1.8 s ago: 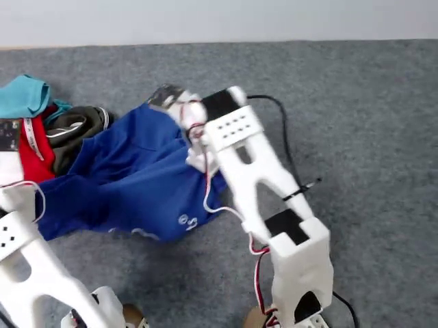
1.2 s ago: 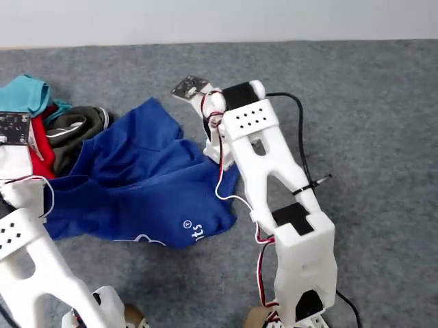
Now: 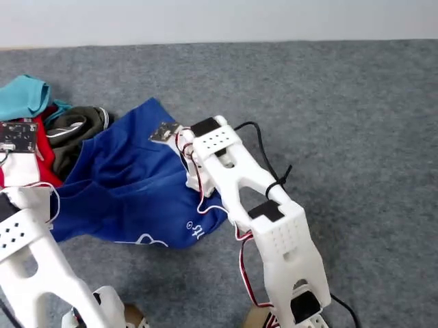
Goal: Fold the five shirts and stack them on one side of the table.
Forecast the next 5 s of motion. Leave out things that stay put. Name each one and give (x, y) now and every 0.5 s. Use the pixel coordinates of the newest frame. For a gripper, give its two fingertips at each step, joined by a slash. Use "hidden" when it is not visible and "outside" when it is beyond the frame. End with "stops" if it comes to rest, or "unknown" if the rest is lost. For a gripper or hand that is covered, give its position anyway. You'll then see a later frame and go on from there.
blue printed T-shirt: (136, 187) (140, 182) (146, 159) (171, 139) (201, 154) (208, 185) (198, 199) (217, 208) stops
left gripper: (39, 208)/(43, 208) (39, 208)/(43, 208) (27, 156)/(32, 156) (11, 84)/(17, 84) (0, 67)/(3, 68) (16, 105)/(18, 105) (61, 123)/(66, 125) (109, 153)/(113, 156) (92, 164)/(96, 166) (99, 168)/(103, 171) (107, 166)/(111, 169)
right gripper: (209, 185)/(205, 189) (229, 164)/(225, 167) (257, 121)/(253, 125) (317, 85)/(311, 90) (392, 98)/(383, 107) (396, 148)/(386, 159) (323, 170)/(318, 174) (313, 165)/(305, 171) (328, 162)/(306, 176) (308, 155)/(291, 172) (289, 151)/(281, 174)

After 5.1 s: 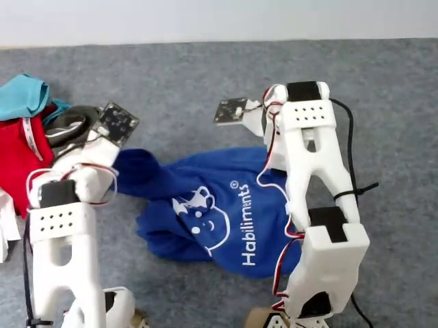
blue printed T-shirt: (216, 208) (217, 207) (217, 207) (217, 207) (217, 206) (217, 205) (217, 205) (217, 205) (217, 205) (216, 200) (212, 189)
left gripper: (108, 166)/(112, 169) (119, 165)/(123, 168) (119, 165)/(123, 168) (119, 165)/(123, 168) (119, 166)/(123, 169) (120, 169)/(125, 172) (120, 169)/(125, 172) (120, 169)/(125, 172) (120, 169)/(125, 172) (120, 169)/(125, 171) (112, 151)/(116, 153)
right gripper: (285, 150)/(279, 175) (280, 150)/(274, 174) (276, 150)/(272, 172) (274, 154)/(270, 173) (274, 154)/(272, 160) (272, 153)/(271, 159) (270, 153)/(269, 158) (268, 153)/(266, 158) (266, 153)/(264, 158) (267, 137)/(266, 142) (273, 116)/(272, 120)

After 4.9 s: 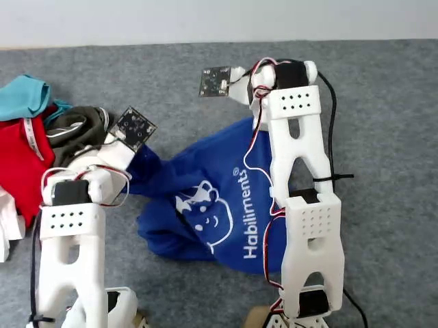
blue printed T-shirt: (216, 197) (197, 156) (192, 113) (177, 108) (199, 187) (210, 206) (224, 180) (236, 156) (240, 153) (240, 172) (241, 185)
left gripper: (120, 168)/(125, 171) (77, 81)/(82, 83) (45, 4)/(56, 8) (0, 0)/(10, 0) (0, 85)/(0, 85) (57, 92)/(61, 95) (117, 55)/(123, 59) (144, 34)/(148, 38) (148, 49)/(152, 52) (148, 91)/(152, 94) (159, 139)/(164, 142)
right gripper: (268, 124)/(267, 129) (294, 81)/(291, 85) (335, 45)/(331, 51) (381, 46)/(373, 53) (437, 129)/(425, 134) (385, 151)/(376, 156) (343, 123)/(338, 127) (335, 83)/(331, 87) (333, 84)/(329, 88) (331, 118)/(327, 122) (334, 145)/(329, 149)

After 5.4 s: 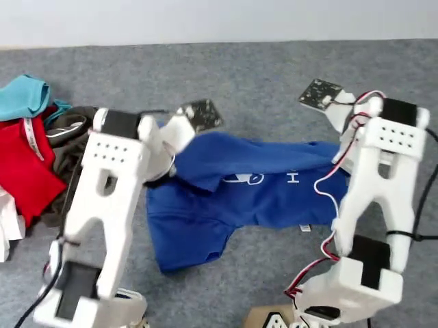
blue printed T-shirt: (241, 191) (240, 195) (240, 198) (240, 200) (240, 201) (240, 201) (240, 201) (242, 199) stops
left gripper: (154, 180)/(158, 182) (152, 211)/(156, 213) (150, 242)/(155, 244) (139, 234)/(149, 237) (123, 200)/(142, 205) (142, 189)/(157, 196) (159, 175)/(172, 180) (164, 168)/(170, 171) (162, 167)/(168, 169) (162, 167)/(168, 169) (156, 149)/(161, 152)
right gripper: (346, 163)/(342, 167) (349, 175)/(346, 179) (353, 188)/(350, 192) (357, 183)/(349, 189) (362, 167)/(344, 176) (341, 166)/(323, 171) (333, 165)/(316, 169) (330, 160)/(324, 162) (346, 150)/(342, 152) (341, 156)/(335, 158) (338, 156)/(332, 157)

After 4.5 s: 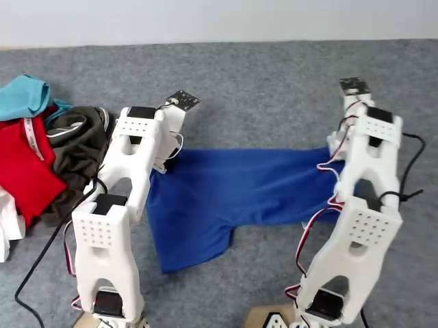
left gripper: (162, 167)/(168, 169) (156, 149)/(161, 152) (162, 153)/(168, 155) (173, 186)/(179, 188) (167, 206)/(172, 208) (165, 207)/(170, 209) (153, 205)/(159, 208) (124, 202)/(130, 204) (94, 198)/(100, 200) (61, 212)/(67, 214) (26, 232)/(32, 232)
right gripper: (341, 156)/(335, 158) (338, 156)/(332, 157) (335, 163)/(329, 165) (333, 188)/(327, 190) (335, 209)/(329, 211) (343, 214)/(338, 216) (348, 212)/(341, 214) (342, 203)/(332, 207) (335, 195)/(323, 200) (292, 214)/(282, 223) (240, 239)/(233, 254)

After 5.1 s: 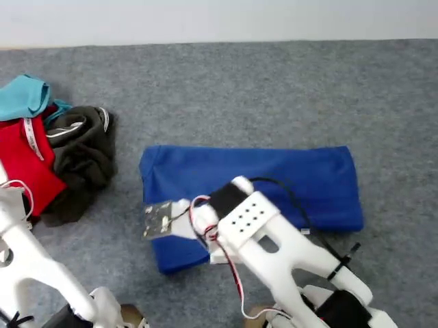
right gripper: (230, 244)/(223, 260) (214, 251)/(206, 273) (211, 250)/(206, 273) (201, 262)/(199, 267) (204, 244)/(202, 249) (206, 227)/(205, 232) (209, 209)/(207, 214) (219, 202)/(217, 207) (223, 190)/(217, 198) (228, 194)/(220, 205) (233, 206)/(225, 219)

